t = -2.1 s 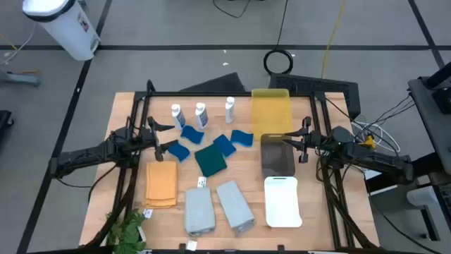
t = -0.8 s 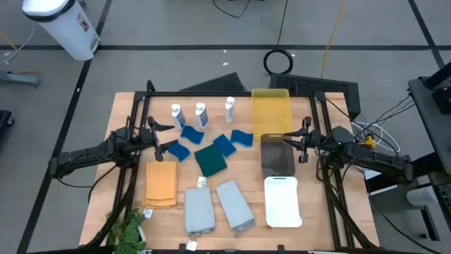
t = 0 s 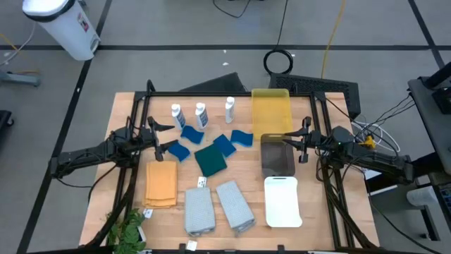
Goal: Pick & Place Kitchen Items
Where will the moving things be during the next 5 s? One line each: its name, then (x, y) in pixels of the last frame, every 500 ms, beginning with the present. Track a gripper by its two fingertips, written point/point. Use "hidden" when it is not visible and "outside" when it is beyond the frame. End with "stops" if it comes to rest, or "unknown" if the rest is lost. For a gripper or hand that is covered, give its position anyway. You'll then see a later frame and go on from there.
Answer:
robot's left gripper: (175, 128)/(178, 140) (175, 128)/(178, 140) (175, 128)/(178, 140) (175, 128)/(178, 140) (175, 128)/(178, 140) (175, 128)/(178, 140) (175, 128)/(178, 140) (175, 127)/(178, 140) (176, 129)/(177, 140) (170, 126)/(174, 132) (169, 138)/(177, 143)

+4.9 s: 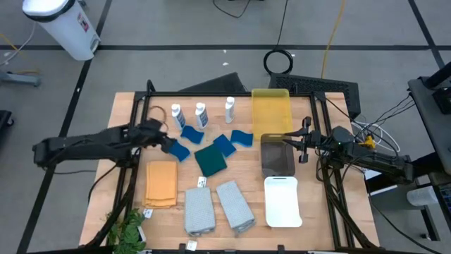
blue wavy sponge: (179, 150) (179, 150) (181, 150) (189, 146) (201, 146) (217, 151) (230, 153) (230, 153) (230, 153) (230, 153) (237, 151)
robot's left gripper: (169, 135)/(177, 141) (169, 144)/(178, 149) (174, 148)/(176, 149) (186, 143)/(186, 143) (196, 138)/(197, 138) (217, 141)/(217, 141) (228, 150)/(228, 150) stops
robot's right gripper: (283, 140)/(283, 136) (283, 140)/(283, 136) (283, 140)/(283, 136) (283, 140)/(283, 136) (283, 140)/(283, 136) (288, 133)/(288, 130) (288, 128)/(288, 125) (271, 144)/(271, 134) (231, 155)/(231, 143) (227, 152)/(227, 145) (228, 150)/(228, 150)

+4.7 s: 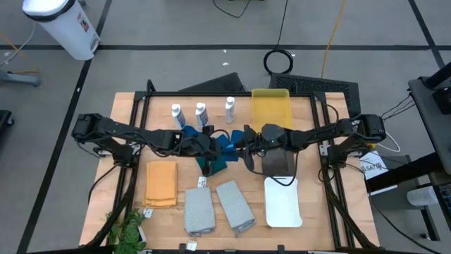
blue wavy sponge: (230, 152) (242, 151) (254, 149) (265, 152) (273, 159) (274, 161) (274, 157) (273, 154) (272, 152) stops
robot's right gripper: (228, 151)/(228, 148) (230, 151)/(230, 151) (245, 151)/(245, 151) (267, 151)/(267, 151) (271, 159)/(271, 159) (271, 156)/(272, 152) (271, 152)/(272, 145) (269, 153)/(271, 142) (267, 152)/(268, 141) (262, 158)/(262, 157) (266, 144)/(266, 144)

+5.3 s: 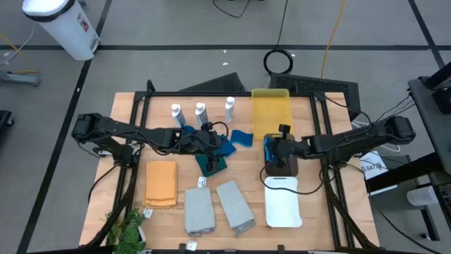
blue wavy sponge: (192, 134) (192, 134) (192, 134) (192, 134) hidden hidden (192, 135) (192, 135) (193, 135) (194, 138) (195, 144)
white bottle with blue label: (178, 116) (178, 116) (178, 116) (178, 116) (178, 116) (177, 117) (176, 117) (176, 117) (174, 115) (173, 112) (172, 109)
robot's left gripper: (227, 141)/(229, 153) (227, 141)/(229, 153) (227, 141)/(229, 153) (208, 129)/(213, 139) (194, 130)/(200, 137) (192, 132)/(198, 139) (191, 137)/(197, 144) (192, 142)/(197, 150) (192, 131)/(197, 137) (192, 137)/(193, 138) (193, 144)/(193, 144)
robot's right gripper: (266, 143)/(266, 143) (270, 150)/(270, 150) (272, 154)/(272, 154) (269, 150)/(269, 150) stops

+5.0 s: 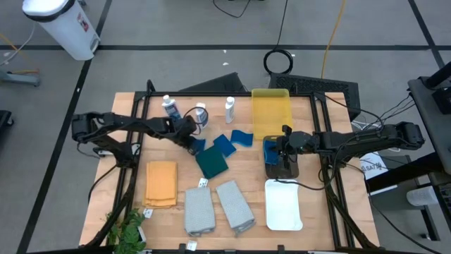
blue wavy sponge: (195, 144) (193, 145) (192, 145) (192, 143) (192, 141) (205, 141) (214, 144) (220, 147) (225, 150) (227, 150) (233, 149)
robot's left gripper: (193, 144)/(193, 144) (195, 142)/(197, 151) (190, 138)/(191, 149) (188, 138)/(190, 149) (189, 141)/(189, 143) (202, 134)/(202, 134) (216, 151)/(216, 151) (221, 153)/(221, 154) (222, 155)/(222, 156) stops
robot's right gripper: (268, 148)/(268, 148) (268, 148)/(268, 148) (267, 148)/(267, 148) (267, 148)/(267, 148) (267, 148)/(267, 148) (264, 146)/(264, 146) (256, 155)/(256, 148) (236, 162)/(236, 151) (231, 163)/(230, 153) (229, 162)/(228, 155) (228, 159)/(228, 158)

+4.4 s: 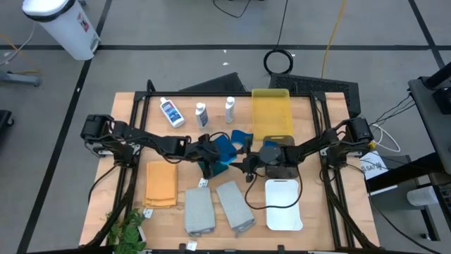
blue wavy sponge: (225, 150) (232, 149) (239, 148) (247, 148) (264, 148) (275, 153) (274, 152) (273, 144) (272, 147) stops
robot's left gripper: (222, 158)/(222, 158) (223, 158)/(223, 158) (216, 150)/(218, 160) (197, 138)/(198, 151) (179, 126)/(182, 139) stops
robot's right gripper: (229, 163)/(228, 155) (228, 159)/(228, 158) (235, 155)/(235, 155) (260, 145)/(260, 145) (278, 149)/(278, 149) (279, 153)/(279, 153) (277, 152)/(277, 152) (278, 144)/(278, 144) stops

